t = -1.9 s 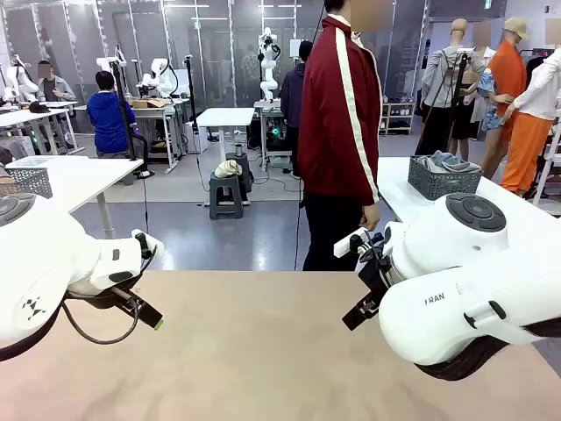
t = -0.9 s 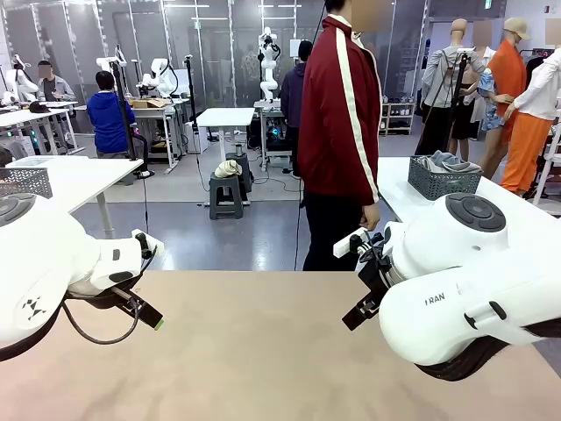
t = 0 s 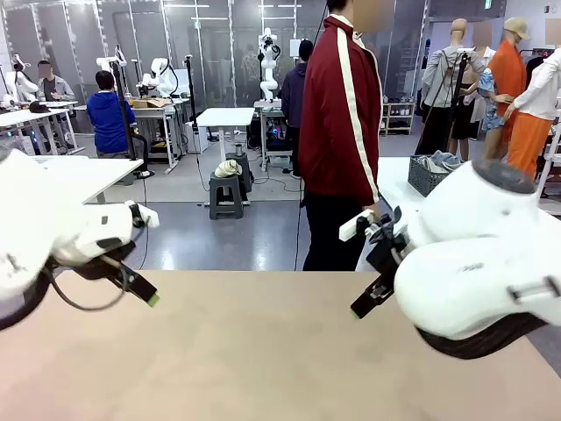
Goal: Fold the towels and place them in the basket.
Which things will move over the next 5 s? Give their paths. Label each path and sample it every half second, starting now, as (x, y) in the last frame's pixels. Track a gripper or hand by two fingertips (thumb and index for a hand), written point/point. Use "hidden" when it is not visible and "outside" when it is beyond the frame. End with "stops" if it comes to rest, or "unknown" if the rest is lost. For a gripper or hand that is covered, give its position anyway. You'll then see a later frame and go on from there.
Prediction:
dark gray perforated basket: (444, 178) (444, 178) (444, 178) (444, 178) (442, 174) (438, 170) (435, 165) (432, 161) (429, 156) (425, 152) (422, 147)
blue-gray towel: (450, 163) (450, 163) (450, 163) (450, 163) (447, 159) (443, 155) (440, 150) (436, 145) (433, 141) (429, 136) (426, 131)
light gray towel: (438, 167) (438, 167) (438, 167) (438, 167) (437, 162) (435, 157) (433, 152) (431, 146) (429, 141) (427, 136) (424, 130)
hand on the left: (377, 224)/(370, 231) (375, 225)/(367, 230) (372, 223)/(363, 227) (369, 219)/(359, 223) (374, 210)/(366, 214) (382, 198)/(375, 203) (389, 187)/(384, 192) (397, 176)/(393, 181) (405, 165)/(402, 170) (412, 154)/(411, 159) (420, 143)/(420, 148)
robot's left gripper: (153, 299)/(125, 282) (110, 238)/(86, 221) (42, 205)/(25, 187) outside outside outside outside outside outside outside outside
robot's right gripper: (387, 290)/(358, 313) (457, 257)/(428, 286) (520, 219)/(487, 255) (519, 211)/(486, 246) (519, 210)/(485, 245) (535, 195)/(503, 230) outside outside outside outside outside

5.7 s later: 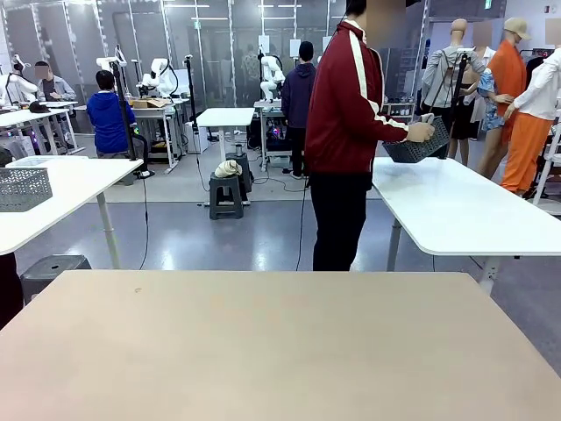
dark gray perforated basket: (417, 141) (431, 130) (434, 123) (440, 123) (446, 123) (458, 159) (472, 205) (514, 212) stops
blue-gray towel: (421, 125) (408, 140) (392, 162) (397, 161) (402, 159) hidden hidden hidden hidden (409, 159) (409, 159)
green towel: hidden hidden (418, 144) (425, 150) (432, 157) (437, 161) (440, 165) stops
light gray towel: (422, 123) (408, 144) (385, 164) (384, 164) (383, 163) hidden hidden hidden hidden (383, 163) (383, 163)
hand on the left: (430, 127)/(433, 132) (433, 125)/(437, 131) (437, 118)/(442, 125) (442, 121)/(447, 127) (446, 123)/(451, 129) (441, 158)/(446, 166) (434, 201)/(437, 211) (330, 231)/(322, 237) (352, 230)/(344, 236) (387, 233)/(377, 241) (396, 219)/(389, 227)
hand on the right: outside outside outside outside (420, 110)/(428, 110) (437, 141)/(445, 142) (458, 180)/(466, 183) (489, 182)/(501, 185) (453, 171)/(463, 170) (411, 156)/(419, 156) (407, 150)/(414, 151)

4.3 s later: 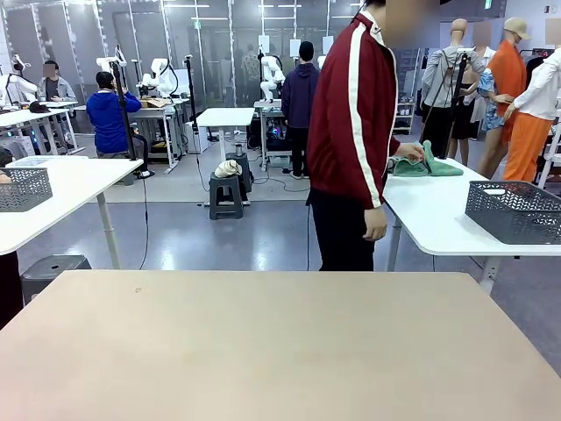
green towel with loop: (412, 165) (410, 164) (414, 168) (417, 172) (355, 199) (279, 224) (246, 223) (258, 252) (266, 323) (259, 352) (260, 349)
hand on the left: (384, 232)/(374, 239) (392, 235)/(381, 243) (403, 196)/(400, 203) (415, 156)/(418, 162) (372, 155)/(375, 164) (274, 168)/(280, 177) (242, 172)/(244, 181) (198, 217)/(197, 228) (185, 232)/(182, 245) (202, 293)/(202, 302) (214, 275)/(208, 288)
hand on the right: (416, 158)/(424, 158) (404, 153)/(411, 153) (411, 146)/(418, 148) (418, 140)/(425, 143) (378, 159)/(377, 166) (306, 186)/(303, 196) (271, 176)/(268, 187) (306, 212)/(303, 225) (336, 236)/(333, 251) (325, 298)/(323, 311) (333, 271)/(335, 283)

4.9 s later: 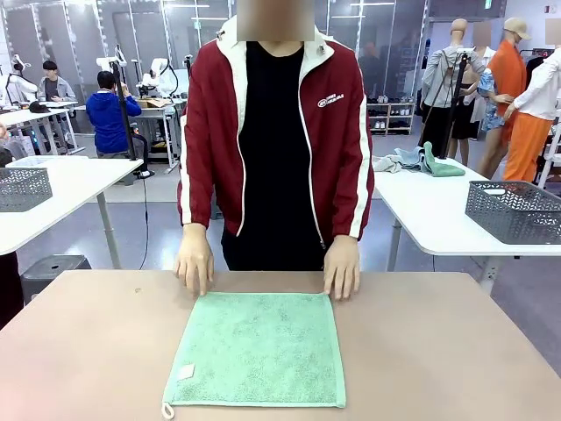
blue-gray towel: (409, 159) (409, 159) (409, 159) hidden hidden hidden hidden hidden (400, 162) (392, 163) (387, 165)
hand on the left: (210, 282)/(203, 295) (229, 251)/(227, 260) (251, 260)/(247, 268) (315, 242)/(309, 250) (366, 227)/(358, 234) (361, 229)/(349, 234) outside outside (410, 136)/(411, 143) (407, 130)/(408, 136) (404, 124)/(406, 131)
hand on the right: (326, 281)/(327, 294) (360, 232)/(367, 239) (362, 224)/(368, 232) (382, 184)/(390, 186) outside outside outside outside (406, 128)/(414, 123) (400, 129)/(407, 126) (394, 124)/(400, 124)
robot's left gripper: outside outside outside outside/(10, 201) (8, 292)/(42, 243) (9, 291)/(43, 242) (72, 341)/(96, 295) (119, 416)/(138, 368) (147, 406)/(163, 358) (147, 406)/(163, 358) (158, 405)/(172, 359)
robot's right gripper: outside outside outside (417, 191)/(421, 234) (385, 232)/(395, 278) (386, 231)/(396, 277) (367, 280)/(371, 324) (355, 351)/(355, 396) (343, 367)/(345, 413) (342, 367)/(344, 413) (342, 372)/(344, 418)

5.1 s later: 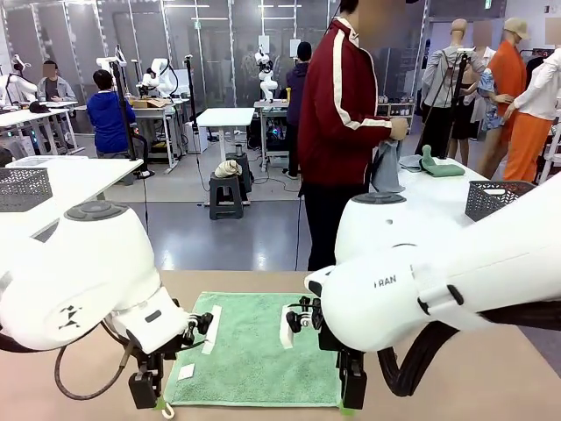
green towel with loop: (260, 349) (260, 349) (260, 349) (260, 349) (259, 350) (257, 352) (252, 354) stops
blue-gray towel: (387, 166) (392, 173) (427, 163) (447, 179) (435, 187) (419, 190) (421, 187) (423, 187) (423, 187) (421, 182) (420, 180)
hand on the left: (404, 123)/(406, 130) (417, 150)/(415, 159) (457, 129)/(458, 138) (449, 165)/(449, 175) (424, 183)/(419, 191) (408, 187)/(402, 195) (439, 178)/(435, 186) (451, 183)/(447, 191) (442, 194)/(437, 201) (423, 196)/(418, 203) (410, 197)/(404, 205)
hand on the right: (393, 123)/(399, 123) outside (435, 113)/(443, 114) outside outside outside outside outside outside outside (414, 156)/(422, 159)
robot's left gripper: (161, 408)/(174, 362) (164, 419)/(179, 373) (162, 419)/(177, 374) (164, 418)/(179, 374) (170, 410)/(178, 388) (177, 396)/(178, 393) (171, 406)/(173, 401) (166, 407)/(168, 402) (166, 401)/(168, 396) (163, 405)/(170, 390) (165, 399)/(167, 394)
robot's right gripper: (342, 374)/(344, 419) (338, 378)/outside (337, 380)/outside (337, 386)/outside (337, 395)/(338, 414) (335, 400)/(335, 402) (334, 399)/(335, 402) (332, 402)/(332, 405) stops

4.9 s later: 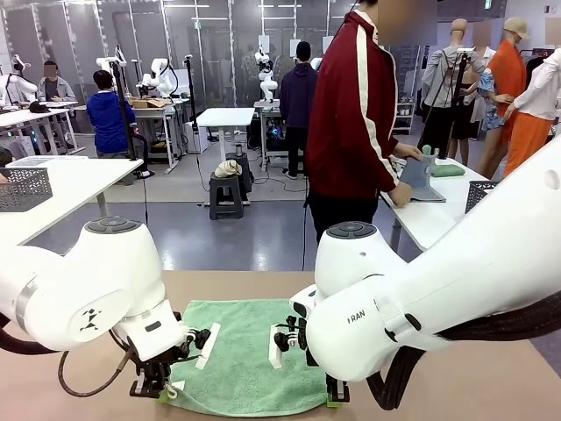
green towel with loop: (250, 357) (249, 350) (249, 343) (250, 335) (252, 327) (252, 328) (253, 327) (253, 324) stops
blue-gray towel: (420, 179) (421, 185) (423, 191) hidden hidden hidden hidden hidden (456, 231) stops
hand on the left: (408, 197)/(402, 205) (416, 197)/(411, 205) (424, 197)/(419, 204) outside outside outside outside outside outside outside outside
robot's left gripper: (165, 399)/(167, 395) (165, 397)/(167, 394) (167, 366)/(168, 363) (174, 326)/(175, 323) (178, 305)/(179, 303) (179, 310)/(180, 307) (194, 303)/(194, 301) (190, 304)/(191, 302) (188, 305)/(194, 290) (181, 292)/(188, 276) (150, 270)/(156, 253)
robot's right gripper: (332, 407)/(332, 410) (331, 406)/(331, 409) (331, 372)/(331, 375) (329, 328)/(329, 331) (325, 305)/(325, 307) (324, 306)/(324, 309) (321, 298)/(321, 300) (321, 298)/(321, 301) (319, 289)/(320, 306) (320, 272)/(319, 295) (337, 239)/(321, 250)

